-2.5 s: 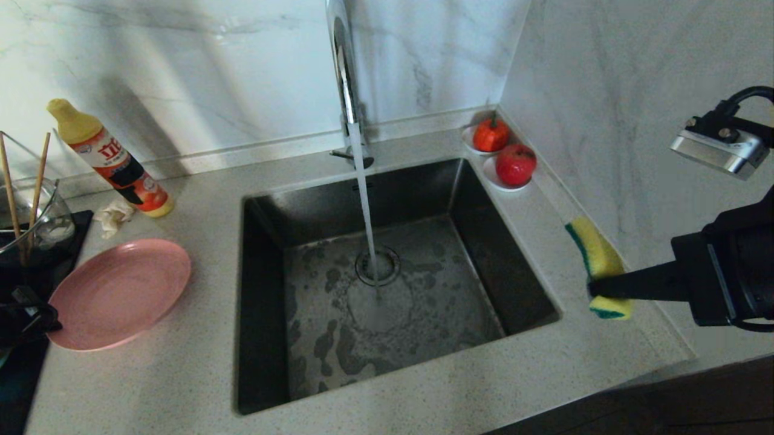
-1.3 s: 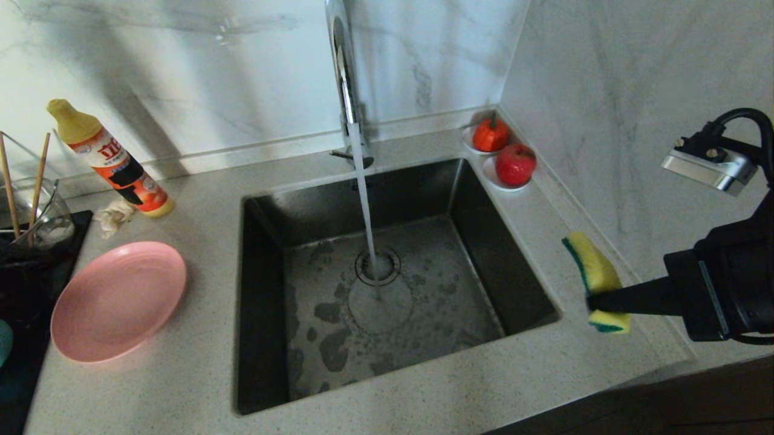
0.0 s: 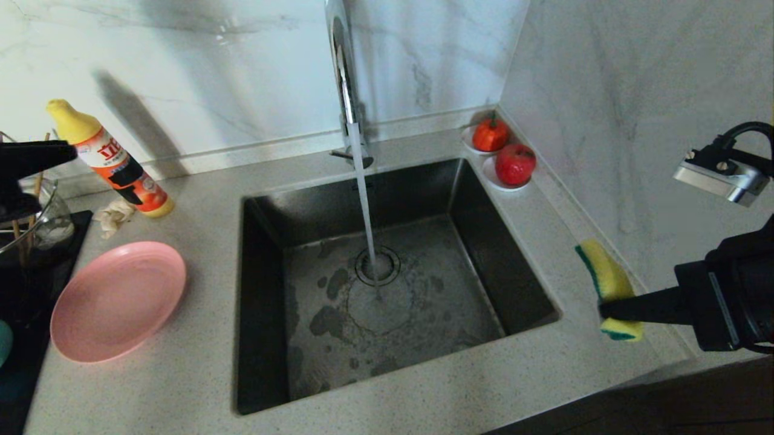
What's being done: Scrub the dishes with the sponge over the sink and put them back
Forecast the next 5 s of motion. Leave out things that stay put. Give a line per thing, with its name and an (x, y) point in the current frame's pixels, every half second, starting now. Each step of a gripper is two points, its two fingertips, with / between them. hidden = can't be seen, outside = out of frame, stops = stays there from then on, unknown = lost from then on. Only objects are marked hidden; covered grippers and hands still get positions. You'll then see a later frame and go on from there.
yellow and green sponge: (610, 290) (602, 288) (595, 285) (588, 283) (597, 296) (613, 332) (619, 358) (614, 369) (589, 370) (586, 360) (586, 344)
robot's left gripper: (70, 148)/(71, 148) outside outside outside stops
robot's right gripper: (606, 314)/(607, 314) (613, 312)/(614, 312) (610, 313)/(611, 313) (584, 307)/(585, 307) (599, 317)/(600, 317) (619, 362)/(620, 361) (635, 392)/(636, 391) (619, 397)/(620, 396) (590, 393)/(591, 393) (590, 387)/(591, 386) (584, 361)/(586, 361)

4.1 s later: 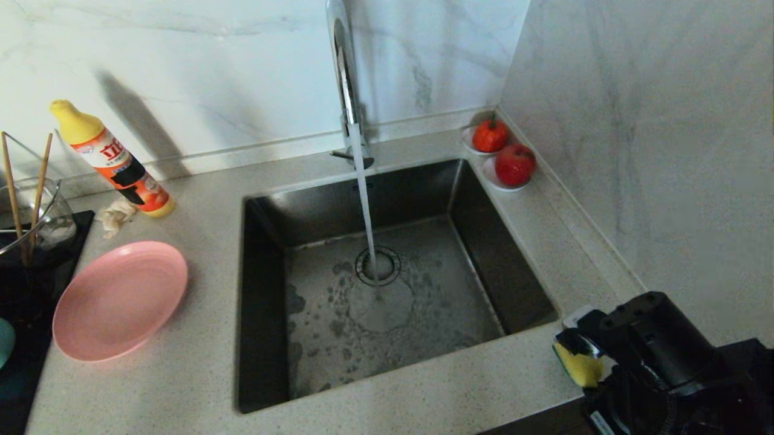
yellow and green sponge: (584, 370) (587, 356) (584, 339) (580, 325) (575, 318) (571, 313) (571, 309) (569, 304) stops
robot's right gripper: (587, 392)/(588, 391) (594, 383)/(595, 382) (585, 358)/(586, 357) (582, 344)/(583, 343) (581, 336)/(582, 335) (564, 337)/(596, 321) (566, 333)/(616, 311) (569, 323)/(628, 300) (570, 321)/(634, 297) (560, 305)/(605, 286) (586, 287)/(587, 286)

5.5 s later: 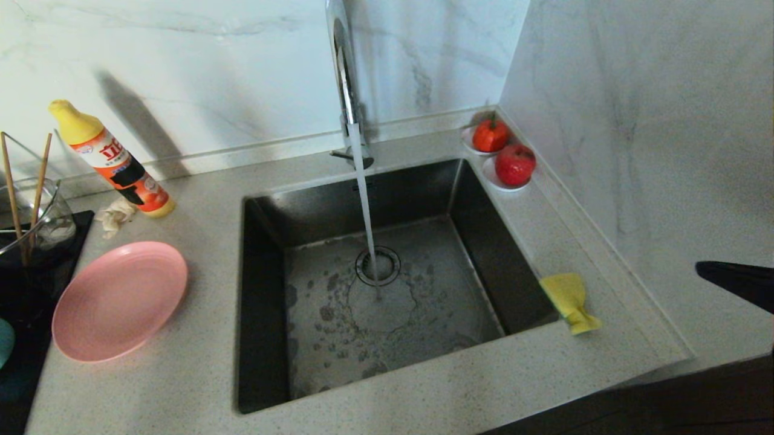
robot's left gripper: outside outside outside outside outside outside outside outside outside (183, 139)/(184, 138) (293, 170)/(294, 169)
robot's right gripper: (699, 271)/(700, 270) outside outside outside outside stops

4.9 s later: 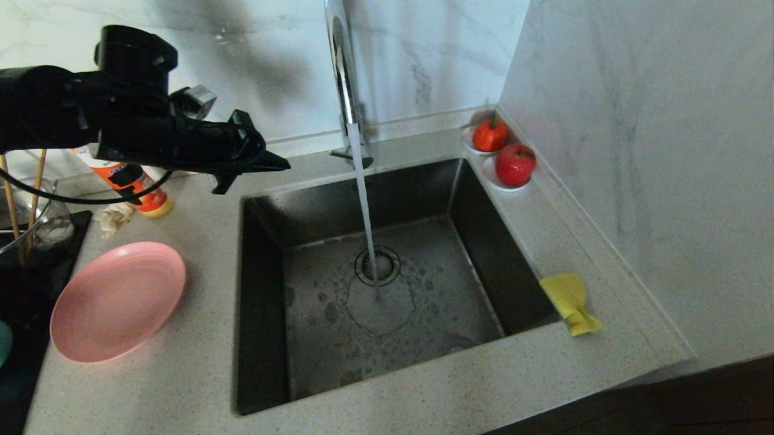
robot's left gripper: (286, 166)/(287, 165) (317, 191)/(317, 191) (320, 182)/(321, 181) (327, 177)/(327, 176) (329, 168)/(329, 167) (331, 162)/(332, 161) (331, 158)/(331, 157) (334, 155)/(334, 155) (332, 148)/(332, 148) (330, 166)/(330, 165) (329, 149)/(329, 149)

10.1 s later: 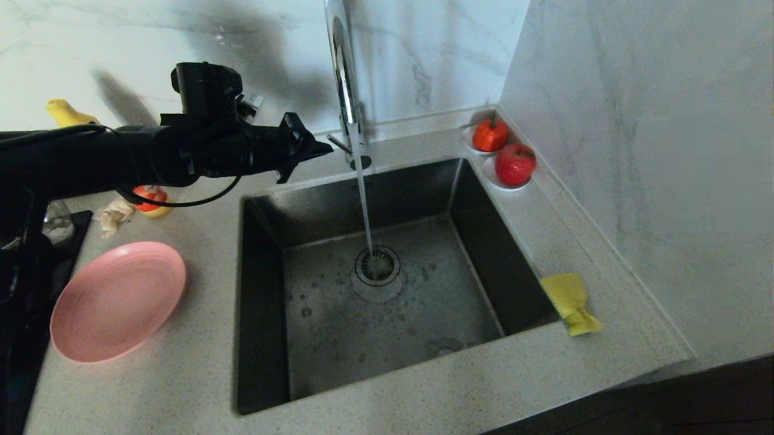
robot's left gripper: (329, 148)/(330, 148) (331, 145)/(332, 144) (333, 139)/(334, 139) (334, 139)/(335, 138) (327, 134)/(328, 133) (273, 168)/(274, 168) (166, 214)/(167, 214) (25, 280)/(27, 280) outside outside outside

